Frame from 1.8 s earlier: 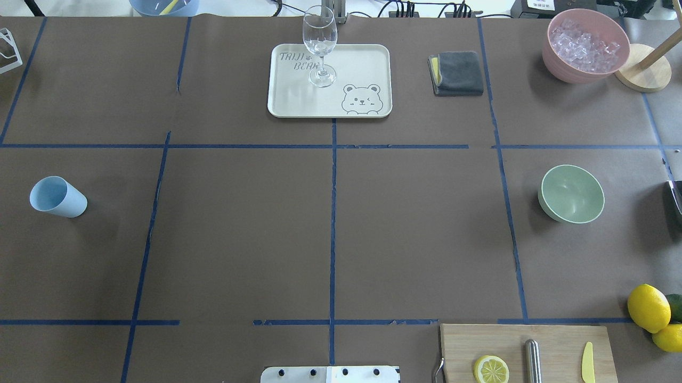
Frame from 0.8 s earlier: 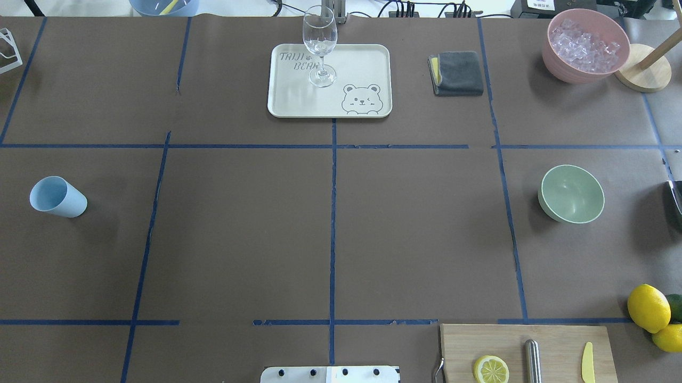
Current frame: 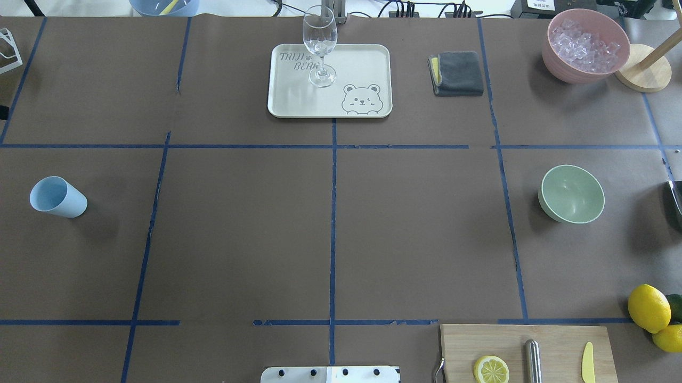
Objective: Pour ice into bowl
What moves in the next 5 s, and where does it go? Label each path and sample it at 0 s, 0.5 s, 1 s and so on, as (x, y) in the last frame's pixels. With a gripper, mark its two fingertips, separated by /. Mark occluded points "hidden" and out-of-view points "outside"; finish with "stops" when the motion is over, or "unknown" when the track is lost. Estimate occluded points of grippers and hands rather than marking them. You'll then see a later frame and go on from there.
green bowl: (571, 194) (571, 194) (571, 194) (571, 194) (568, 193) (547, 183) (471, 160) (378, 153) (328, 172) (307, 182) (290, 190)
robot's left gripper: outside/(1, 114) outside/(37, 162) outside/(31, 176) outside/(27, 179) outside/(27, 178) outside/(22, 179) outside/(24, 197) (12, 222)/(55, 222) (33, 218)/(75, 216) (34, 208)/(77, 207) (51, 207)/(92, 205)
robot's right gripper: outside (628, 140)/(666, 148) (592, 167)/(625, 175) (577, 191)/(610, 196) (584, 199)/(592, 200) (570, 193)/(572, 193) (487, 170)/(488, 171) (404, 167)/(406, 167) (357, 186)/(359, 187) (331, 198)/(333, 199) (320, 202)/(322, 203)

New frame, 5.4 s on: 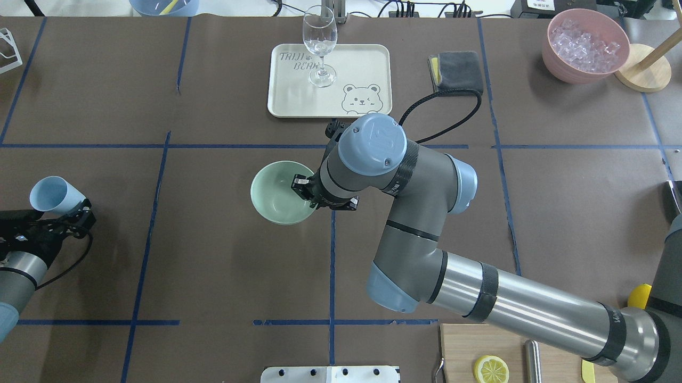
green bowl: (283, 193) (280, 198) (271, 201) (257, 202) (249, 203) stops
light blue cup: (59, 198) (57, 195) (52, 175) (56, 156) (71, 147) (85, 139) (103, 141) (144, 156) (176, 163) (185, 161) (180, 159)
clear ice cubes: hidden hidden hidden hidden hidden hidden hidden (146, 159) (175, 165) (186, 165) hidden
robot's left gripper: (48, 202)/(89, 200) (48, 193)/(82, 191) (45, 175)/(77, 174) (41, 154)/(74, 154) (67, 145)/(98, 145) (77, 135)/(110, 140) (91, 129)/(127, 137) (127, 147)/(162, 157) (164, 155)/(197, 168) (166, 143)/(193, 159) (167, 138)/(182, 157)
robot's right gripper: (313, 204)/(315, 205) (309, 210)/(311, 210) (302, 213)/(304, 213) (286, 211)/(287, 212) (270, 208)/(279, 210) (265, 186)/(299, 197) (310, 179)/(349, 193) (340, 175)/(377, 190) (354, 175)/(392, 189) (356, 173)/(394, 187) (357, 171)/(395, 184)

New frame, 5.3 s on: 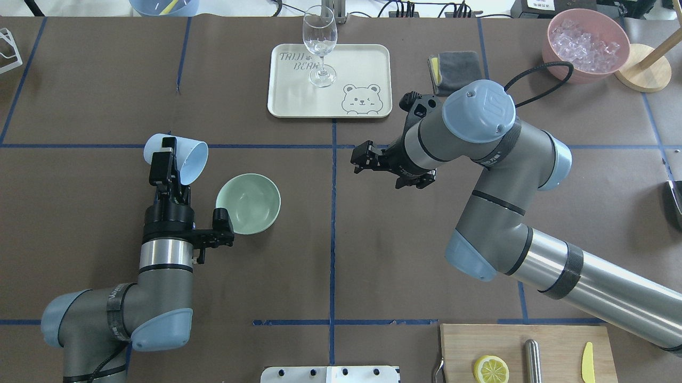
light blue cup: (177, 157) (177, 160) (176, 160) (175, 158) (175, 157) (178, 156) (193, 166) (205, 171) (186, 170) (143, 169) (100, 168)
clear ice cubes: hidden hidden (214, 185) (236, 196) (253, 208) stops
robot's left gripper: (170, 138)/(180, 157) (173, 141)/(179, 159) (174, 141)/(177, 159) (174, 139)/(173, 157) (174, 138)/(173, 156) (174, 136)/(175, 155) (190, 146)/(192, 170) (194, 147)/(204, 175) (183, 150)/(204, 177) (145, 147)/(174, 170) (95, 156)/(128, 176)
robot's right gripper: (357, 170)/(395, 184) (357, 170)/(395, 184) (357, 170)/(395, 184) (356, 170)/(394, 183) (356, 169)/(393, 183) (355, 170)/(393, 183) (354, 170)/(391, 184) (350, 169)/(388, 184) (348, 171)/(385, 186) (332, 181)/(370, 195) (312, 197)/(351, 211)

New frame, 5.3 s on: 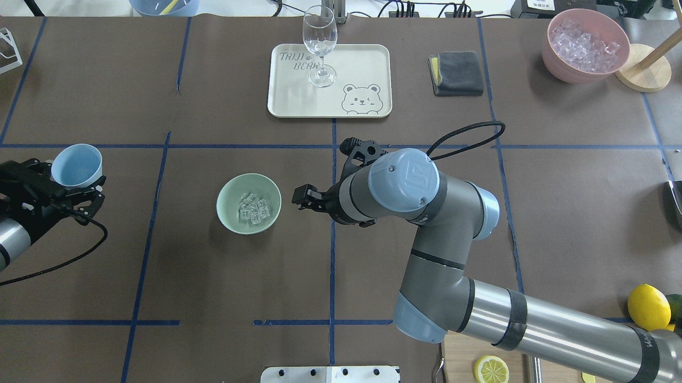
green bowl: (249, 203) (249, 203) (249, 203) (249, 203) (248, 202) (244, 196) (250, 180) (270, 156) (296, 145) (334, 149) (371, 159)
light blue cup: (78, 168) (66, 174) (55, 179) (49, 182) (46, 181) (38, 178) (35, 180) (44, 190) (46, 193) (49, 197) (50, 198)
clear ice cubes: (254, 209) (254, 209) (254, 209) (254, 209) (248, 206) (242, 200) (256, 189) (275, 168) (300, 157) (336, 160) (372, 170)
robot's left gripper: (72, 159)/(105, 177) (55, 167)/(88, 177) (50, 178)/(81, 179) (45, 182)/(74, 182) (43, 182)/(72, 182) (33, 176)/(63, 175) (30, 178)/(60, 176) (39, 188)/(69, 186) (41, 191)/(71, 189) (34, 193)/(75, 191) (22, 189)/(64, 189)
robot's right gripper: (301, 205)/(340, 219) (283, 212)/(322, 225) (269, 209)/(308, 223) (257, 199)/(295, 212) (267, 206)/(286, 212) (272, 208)/(274, 208) (275, 191)/(276, 192) (299, 170)/(301, 171) (324, 159)/(326, 160) (360, 161)/(362, 161) (389, 165)/(391, 165)

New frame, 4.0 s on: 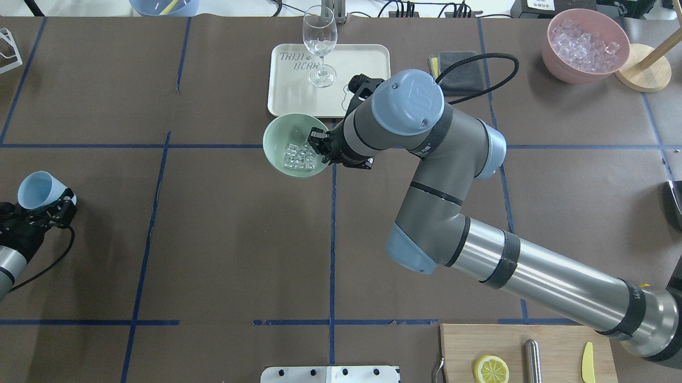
green bowl: (296, 145) (335, 150) (372, 160) (420, 172) (502, 190) (583, 207) (592, 198) (586, 196) stops
clear ice cubes: (300, 156) (337, 160) (373, 170) (418, 181) (496, 197) (572, 213) (582, 204) stops
robot's left gripper: (41, 191)/(71, 189) (34, 193)/(75, 191) (21, 189)/(64, 189) (8, 182)/(54, 183) outside/(43, 161) outside/(15, 138) outside/(5, 142) outside outside outside outside
robot's right gripper: (324, 159)/(326, 160) (361, 161)/(363, 162) (389, 165)/(391, 166) (446, 184)/(448, 185) (529, 206)/(531, 206) (602, 210)/(604, 210) (610, 199)/(612, 199) (599, 194)/(610, 195) (599, 189)/(631, 192) (627, 185)/(663, 183) outside

